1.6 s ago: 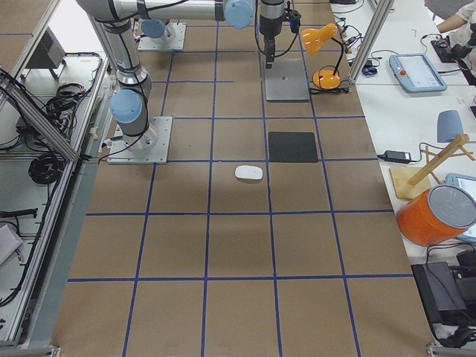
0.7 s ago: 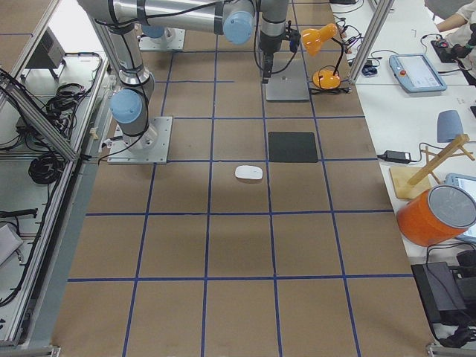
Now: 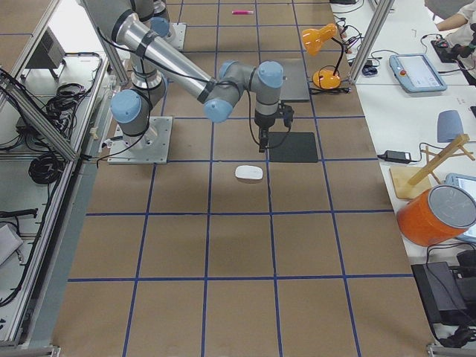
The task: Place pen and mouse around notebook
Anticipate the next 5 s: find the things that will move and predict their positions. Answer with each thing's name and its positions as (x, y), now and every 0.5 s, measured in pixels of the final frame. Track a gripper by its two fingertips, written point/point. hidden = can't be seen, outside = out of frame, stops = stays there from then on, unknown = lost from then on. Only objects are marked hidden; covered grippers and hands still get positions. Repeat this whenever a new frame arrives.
white computer mouse: (249, 173) (249, 173) (249, 173) (259, 166) (273, 157) (285, 149) (289, 145) stops
right gripper: (262, 152)/(263, 141) (258, 164)/(258, 152) (254, 177)/(254, 164) (262, 174)/(262, 161) (276, 165)/(276, 152) (288, 156)/(288, 143) (292, 139)/(291, 128) (289, 116)/(289, 107) (286, 96)/(286, 88) (278, 83)/(278, 75) (271, 70)/(271, 63)

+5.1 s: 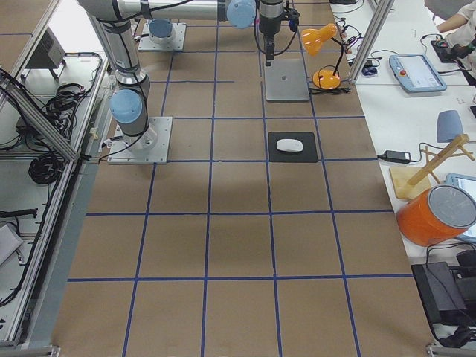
pink pen: hidden hidden hidden (248, 66) (247, 72) (247, 76) (246, 78) stops
left gripper: outside outside outside (246, 66)/(252, 66) (245, 71)/(251, 71) (244, 75)/(250, 75) (243, 76)/(250, 76) (243, 76)/(252, 76) (247, 62)/(262, 62) outside outside

